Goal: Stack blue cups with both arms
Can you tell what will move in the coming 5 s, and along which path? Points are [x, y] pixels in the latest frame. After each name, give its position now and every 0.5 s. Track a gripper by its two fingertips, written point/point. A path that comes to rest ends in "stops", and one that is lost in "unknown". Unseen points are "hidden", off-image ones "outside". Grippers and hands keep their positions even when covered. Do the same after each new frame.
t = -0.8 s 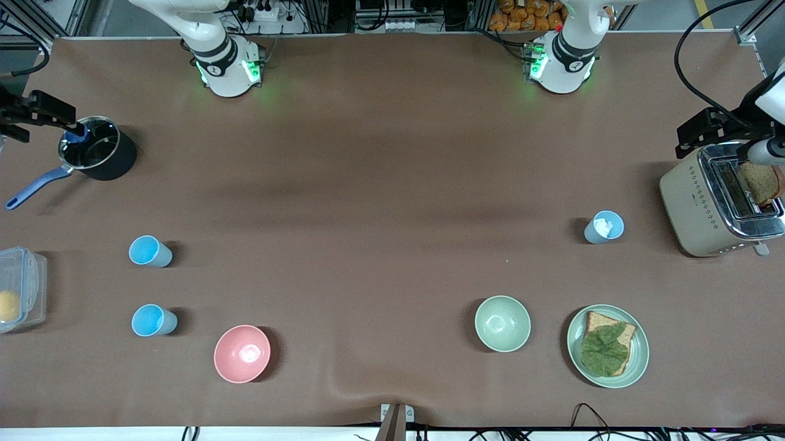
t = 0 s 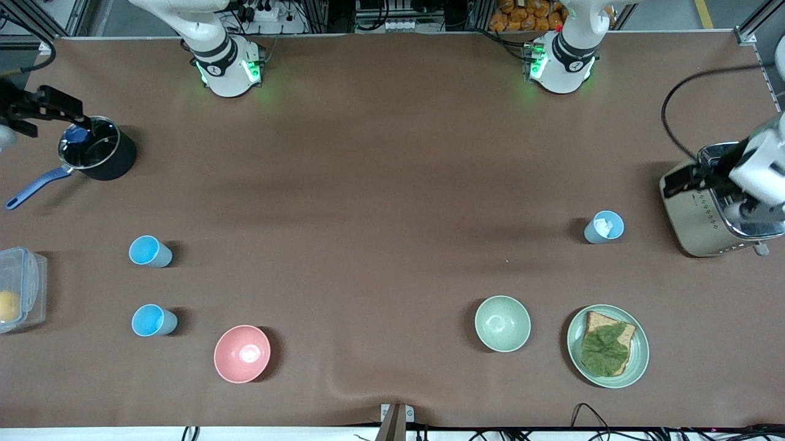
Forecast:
pale blue cup with white contents: [604, 228] [604, 228] [604, 228] [604, 228] [587, 232] [526, 226] [431, 205] [402, 201] [373, 198] [364, 197] [364, 197]
bright blue cup: [150, 251] [150, 251] [150, 251] [150, 251] [151, 252] [153, 253] [155, 254] [155, 254] [155, 253] [159, 249] [165, 245]
robot's left gripper: [667, 196]/[715, 196] [623, 227]/[660, 226] [604, 225]/[638, 225] [603, 228]/[625, 228] [610, 232]/[611, 232] [543, 233]/[544, 233] [417, 195]/[418, 195] [376, 193]/[377, 193] [361, 199]/[378, 196] [415, 196]/[458, 190] [564, 207]/[615, 200]
robot's right gripper: [42, 134]/[91, 126] [110, 176]/[148, 169] [140, 202]/[173, 198] [141, 203]/[173, 199] [146, 224]/[178, 219] [149, 240]/[182, 229] [157, 249]/[190, 235] [145, 249]/[177, 234] [152, 247]/[182, 232] [155, 244]/[167, 237] [170, 236]/[171, 235]

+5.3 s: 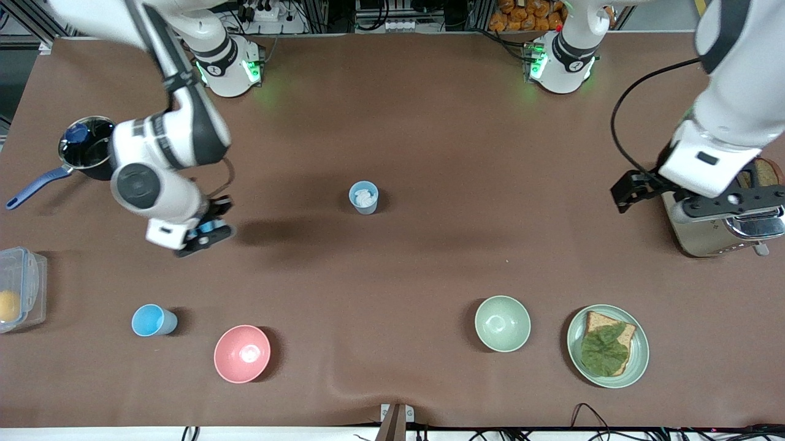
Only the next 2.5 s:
bright blue cup: [210, 228] [320, 192] [361, 184] [362, 189] stops
robot's left gripper: [621, 208]/[673, 201] [673, 201]/[726, 196] [666, 200]/[718, 196] [666, 198]/[718, 194] [666, 196]/[719, 192] [658, 193]/[709, 190]
robot's right gripper: [215, 217]/[217, 216] [327, 175]/[328, 174] [372, 174]/[373, 174] [378, 181]/[379, 181] [373, 180]/[377, 179] [342, 195]/[374, 193]

